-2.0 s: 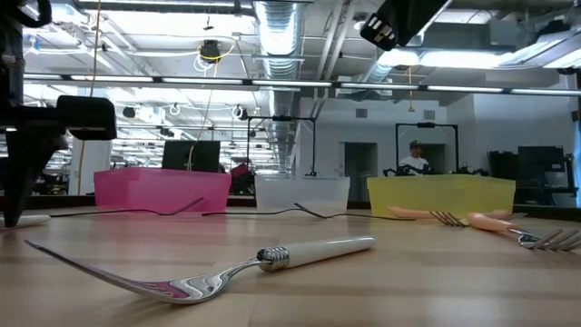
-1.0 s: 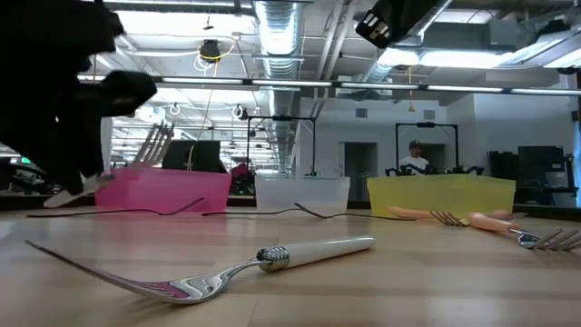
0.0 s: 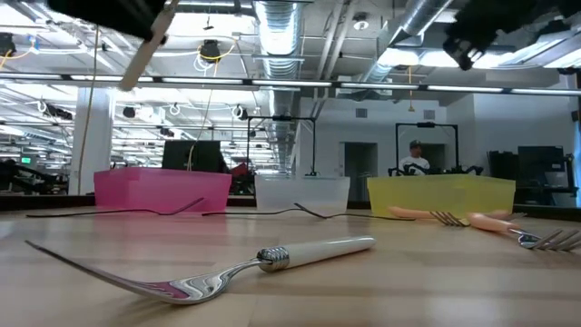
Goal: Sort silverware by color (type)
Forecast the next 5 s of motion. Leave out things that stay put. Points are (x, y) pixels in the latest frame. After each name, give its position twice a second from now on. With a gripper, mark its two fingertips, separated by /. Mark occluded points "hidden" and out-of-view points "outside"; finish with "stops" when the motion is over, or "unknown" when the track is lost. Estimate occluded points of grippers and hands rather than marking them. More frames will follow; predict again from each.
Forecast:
white-handled fork: (160, 30) (230, 18) (248, 21) (262, 21) (271, 20) (276, 21) stops
robot's left gripper: (161, 41)/(157, 40) (233, 17)/(230, 15) (249, 23)/(247, 22) (268, 40)/(267, 39) (273, 29)/(272, 27) (280, 28)/(279, 27) (280, 30)/(279, 28) (279, 30)/(279, 29) (279, 31)/(279, 29) (279, 34)/(279, 31) (277, 57)/(277, 49)
robot's right gripper: (455, 20)/(446, 34) (384, 17)/(373, 30) (317, 8)/(311, 32) outside/(280, 23) outside/(278, 22) outside/(278, 18) outside/(275, 17) (272, 4)/(272, 23) (272, 15)/(272, 19) stops

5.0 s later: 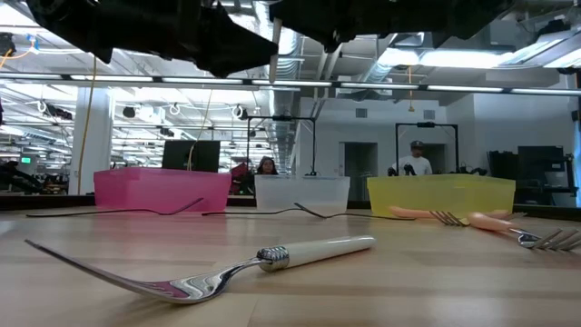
white-handled fork: (278, 23) (293, 18) (310, 25) (297, 57) (287, 104) (294, 149) (302, 169) (309, 185) hidden hidden hidden
robot's left gripper: (277, 57)/(277, 49) (259, 68)/(260, 61) (224, 42)/(224, 30) (219, 48)/(219, 37) (201, 47)/(202, 33) (193, 52)/(193, 37) (193, 52)/(193, 36) (193, 52)/(193, 36) (193, 52)/(193, 36) (193, 52)/(193, 37) (193, 58)/(192, 41)
robot's right gripper: (272, 12)/(272, 16) (281, 20)/(281, 24) (304, 29)/(305, 32) (296, 73)/(299, 74) (280, 96)/(283, 96) (288, 151)/(289, 150) (301, 173)/(302, 171) (305, 188)/(305, 187) (309, 191)/(310, 189) (303, 178)/(305, 176) (353, 75)/(351, 76)

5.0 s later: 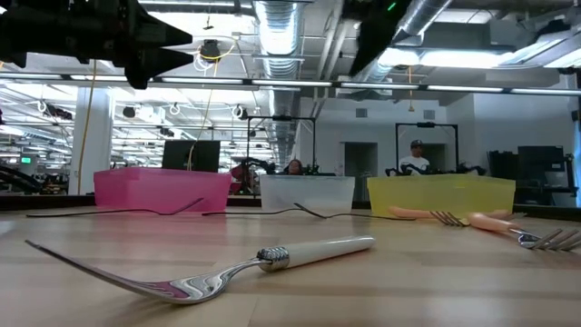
peach-handled fork: (521, 232) (521, 232) (521, 232) (521, 232) (519, 232) (516, 232) (484, 229) (418, 174) (329, 63) (289, 27) (278, 5)
peach-handled fork: (472, 219) (472, 219) (472, 219) (472, 219) (472, 219) (472, 219) (483, 218) (488, 218) stops
robot's left gripper: (193, 58)/(192, 41) (193, 59)/(192, 41) (192, 71)/(192, 54) (191, 75)/(192, 58) (191, 76)/(192, 59) (190, 80)/(191, 64) (190, 80)/(191, 63) (191, 78)/(191, 60) (185, 43)/(182, 22) (160, 47)/(155, 24) (155, 48)/(148, 26)
robot's right gripper: (353, 75)/(351, 76) (470, 4)/(468, 13) (480, 39)/(473, 53) (527, 106)/(482, 120) (552, 183)/(485, 180) (535, 233)/(476, 225) (500, 234)/(487, 232) (446, 185)/(436, 184) (329, 72)/(326, 74) (284, 25)/(284, 27) outside

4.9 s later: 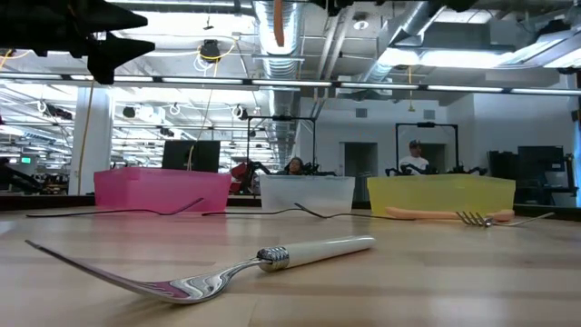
peach-handled fork: (278, 5) (280, 4) (277, 4) (239, 17) (192, 62) (183, 124) (185, 157) (185, 159) hidden hidden hidden
robot's left gripper: (155, 47)/(148, 25) (155, 51)/(149, 30) (155, 52)/(149, 32) (155, 53)/(149, 34) (155, 53)/(149, 33) (155, 52)/(149, 33) (155, 53)/(149, 33) (155, 54)/(149, 34) (155, 54)/(149, 34) (155, 59)/(149, 39) (154, 68)/(150, 50)
robot's right gripper: outside outside outside (237, 4)/(240, 6) (185, 61)/(188, 63) (179, 124)/(181, 126) (181, 157)/(184, 159) (180, 160)/(185, 162) (180, 159)/(185, 162) (177, 153)/(187, 159) (205, 84)/(212, 89)

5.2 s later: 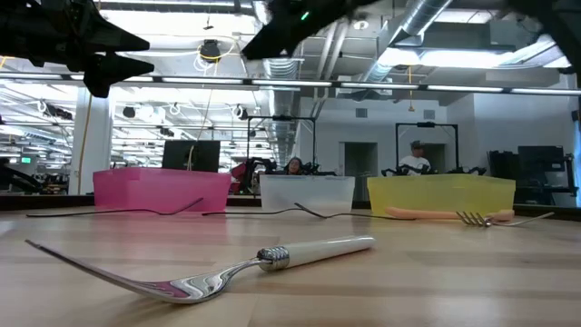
robot's left gripper: (154, 69)/(150, 50) (154, 69)/(150, 49) (141, 121)/(141, 105) (134, 174)/(135, 166) (132, 189)/(131, 191) (120, 200)/(124, 204) (127, 206)/(126, 199) (135, 199)/(142, 194) (144, 189)/(147, 183) (153, 181)/(157, 175) (152, 166)/(157, 162)
robot's right gripper: (242, 53)/(246, 57) (351, 38)/(350, 45) (411, 54)/(409, 61) (436, 55)/(434, 64) stops

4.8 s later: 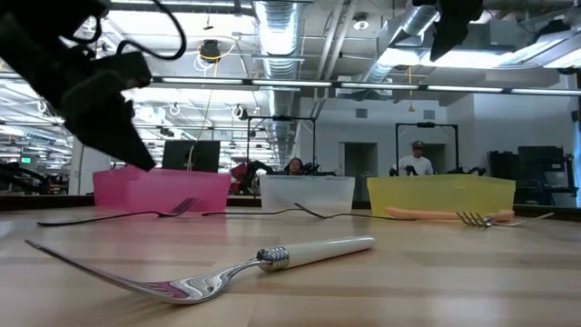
black metal fork: (125, 214) (125, 214) (125, 214) (122, 215) (136, 184) (151, 146) (173, 83) (196, 20) (202, 4) (193, 4) (185, 3)
robot's left gripper: (151, 167)/(155, 165) (143, 192)/(150, 195) (150, 216)/(160, 225) (142, 226)/(144, 227) (157, 209)/(157, 209) (192, 135)/(192, 135) (210, 59)/(210, 59) (226, 1)/(226, 1) outside outside outside
robot's right gripper: (436, 53)/(434, 62) (436, 53)/(434, 62) (436, 53)/(434, 62) (436, 53)/(434, 62) (437, 49)/(434, 59) (415, 26)/(410, 37) (370, 23)/(362, 35) (351, 16)/(342, 32) outside/(314, 9) outside outside

